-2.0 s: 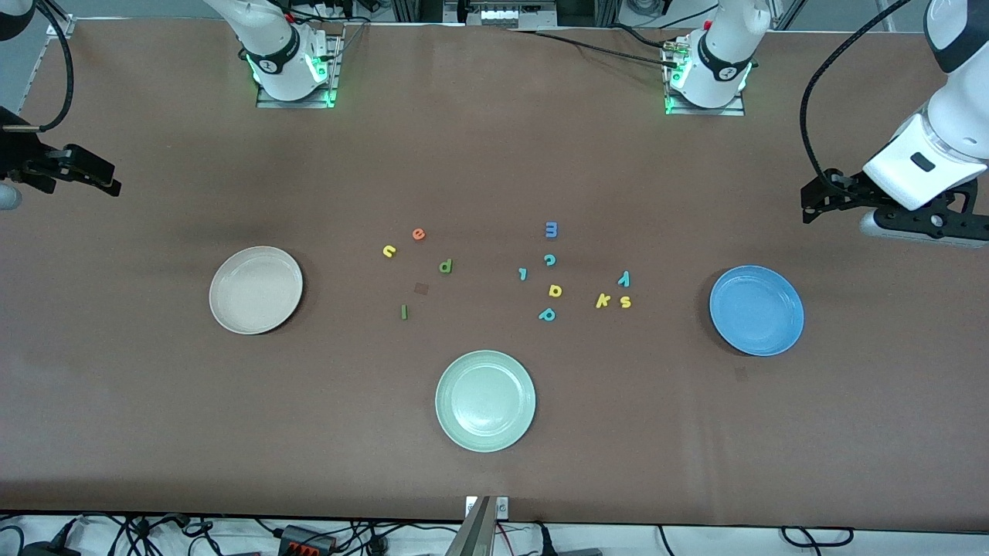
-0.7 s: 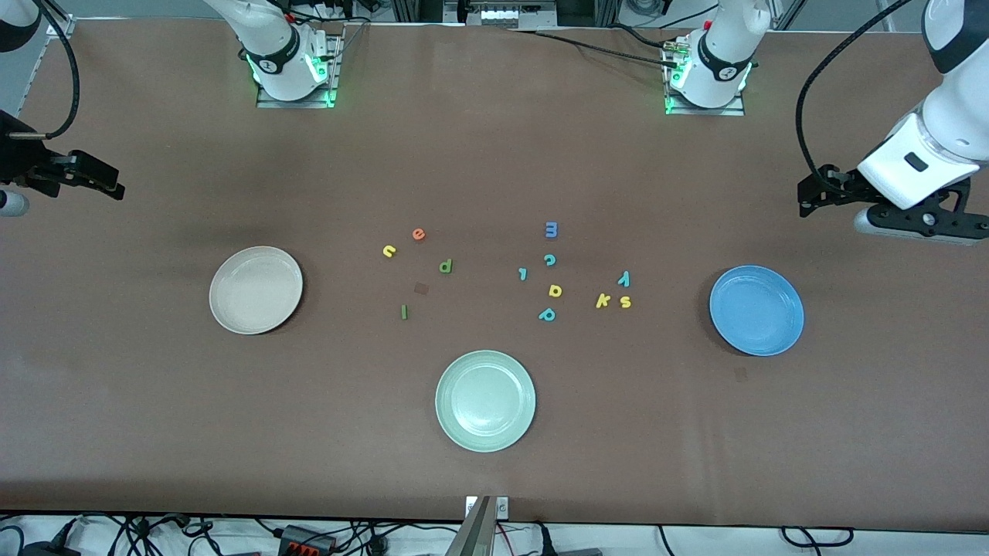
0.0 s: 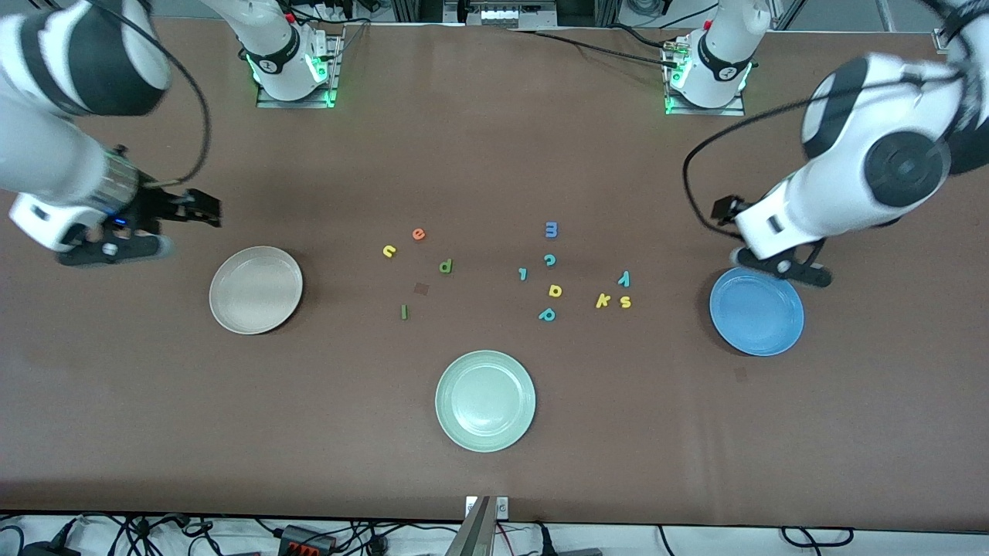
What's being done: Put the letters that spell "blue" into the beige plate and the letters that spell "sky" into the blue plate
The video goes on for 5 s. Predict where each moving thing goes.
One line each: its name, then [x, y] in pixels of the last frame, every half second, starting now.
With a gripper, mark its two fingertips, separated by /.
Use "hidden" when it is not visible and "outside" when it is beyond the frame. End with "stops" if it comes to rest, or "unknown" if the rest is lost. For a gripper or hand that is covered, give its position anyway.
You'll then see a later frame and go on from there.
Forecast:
yellow letter k: [603, 300] [603, 300] hidden hidden hidden hidden hidden hidden hidden [731, 304] [731, 304]
robot's left gripper: [724, 220]/[776, 234] [650, 270]/[694, 286] [587, 287]/[627, 298] [582, 290]/[620, 302] [585, 298]/[607, 305] [596, 298]/[605, 301] [660, 294]/[672, 296] [728, 308]/[739, 310] [713, 304]/[741, 311] [629, 287]/[671, 298] [605, 297]/[645, 298]
robot's right gripper: [158, 229]/[213, 222] [271, 264]/[319, 252] [347, 259]/[388, 243] [364, 252]/[400, 234] [370, 257]/[399, 240] [375, 258]/[397, 245] [379, 257]/[394, 247] [381, 257]/[390, 251] [352, 277]/[362, 272] [274, 274]/[285, 271] [262, 272]/[281, 267]

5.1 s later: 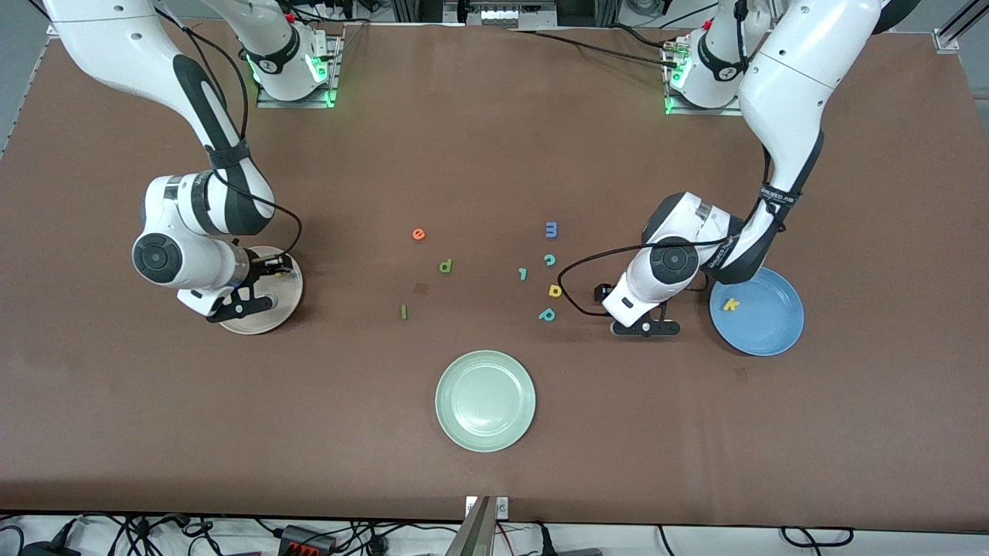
robot's left gripper: [606, 299]/[644, 298] [615, 299]/[633, 299] [621, 301]/[630, 301] [704, 293]/[714, 292] [748, 289]/[758, 288] [731, 286]/[756, 285] [648, 270]/[689, 279] [607, 270]/[645, 279] [616, 274]/[632, 278] [621, 278]/[627, 279] [665, 287]/[671, 289]
robot's right gripper: [258, 276]/[285, 269] [306, 266]/[347, 257] [370, 252]/[409, 241] [404, 242]/[437, 231] [407, 238]/[431, 230] [412, 237]/[424, 233] [409, 242]/[421, 239] [320, 277]/[333, 276] [261, 285]/[273, 284] [243, 290]/[268, 287] [291, 295]/[333, 293]

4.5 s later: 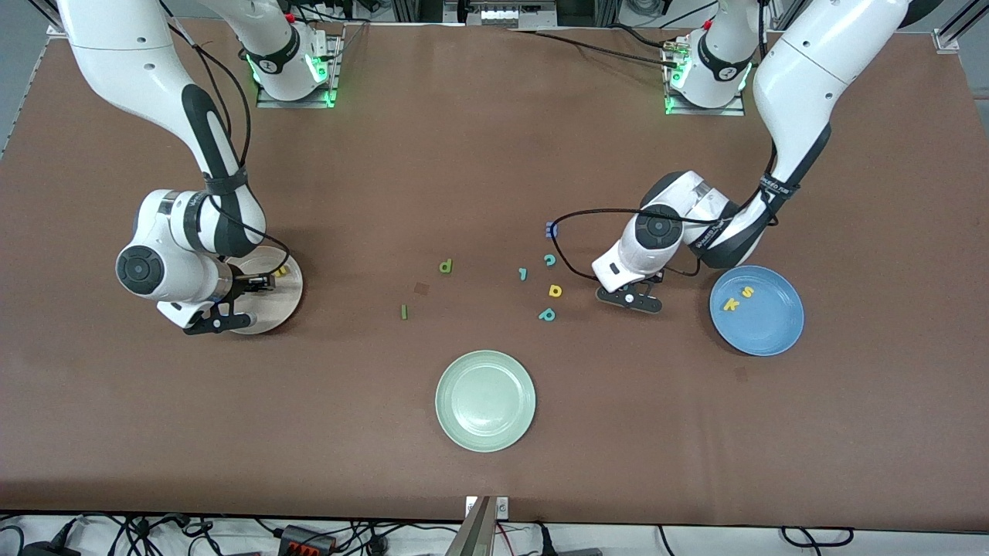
robot's left gripper: [622, 278]/[627, 279] [667, 288]/[673, 289] [760, 302]/[766, 304] [753, 308]/[782, 317] [772, 306]/[823, 322] [814, 281]/[876, 296] [824, 257]/[890, 270] [813, 255]/[872, 256] [812, 221]/[872, 224] [806, 220]/[865, 224] [804, 219]/[863, 223]
robot's right gripper: [243, 291]/[268, 287] [294, 295]/[337, 293] [387, 281]/[427, 283] [421, 265]/[459, 271] [428, 265]/[457, 269] [432, 267]/[454, 270] [438, 270]/[449, 271] [368, 298]/[380, 299] [270, 295]/[283, 293] [231, 280]/[242, 277] [228, 281]/[243, 276]

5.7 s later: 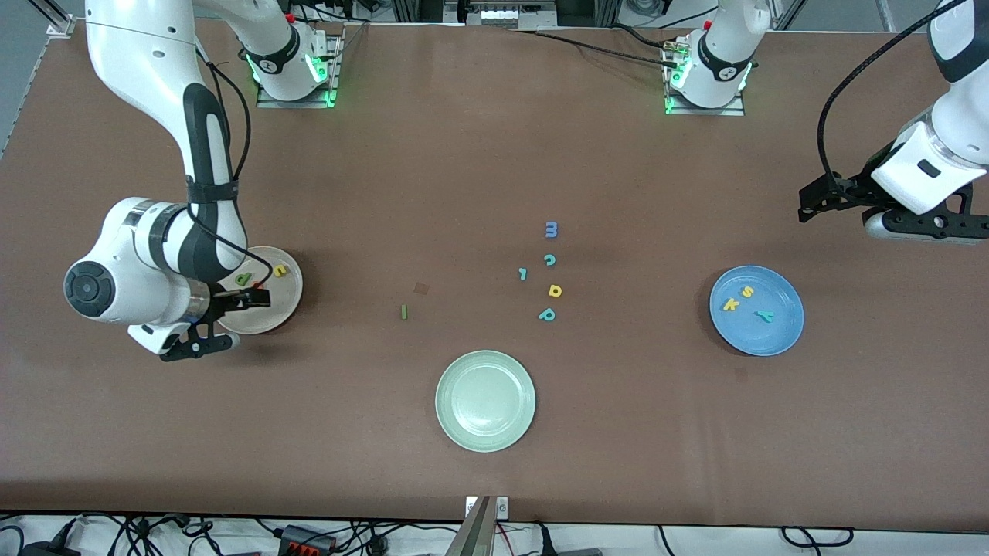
robot's right gripper: [226, 311]/[267, 303] [288, 310]/[330, 309] [345, 317]/[376, 319] [381, 320]/[411, 322] [392, 316]/[417, 315] [399, 315]/[416, 314] [400, 315]/[413, 314] [403, 315]/[407, 315] [370, 316]/[374, 316] [280, 284]/[284, 283] [256, 281]/[260, 280]

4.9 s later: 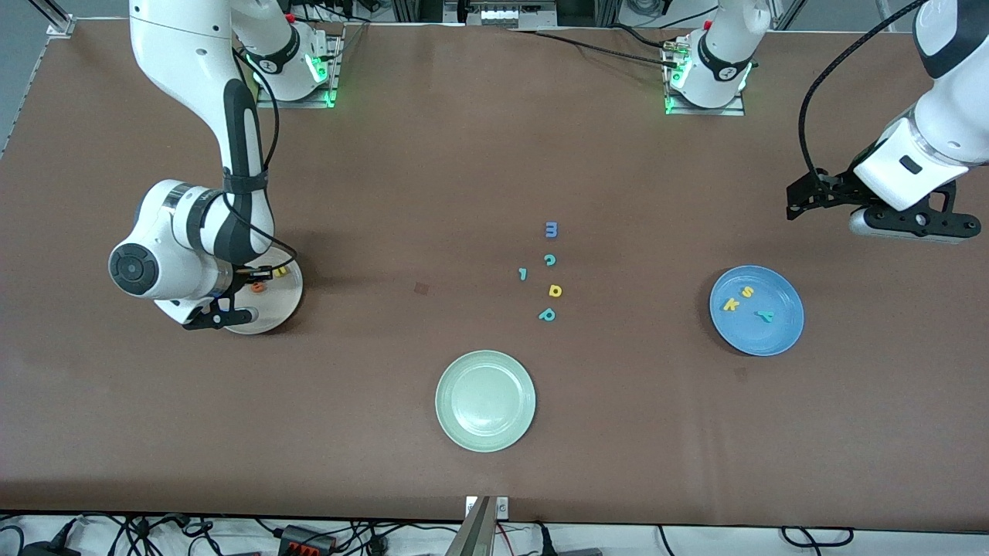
robot's right gripper: [257, 278]/[261, 278] [261, 286]/[272, 285] [241, 293]/[281, 290] [243, 308]/[286, 305] [251, 320]/[296, 321] [209, 291]/[261, 293] [113, 269]/[169, 276] [57, 235]/[116, 242] [33, 219]/[95, 224] [48, 206]/[108, 210] [55, 194]/[115, 198]

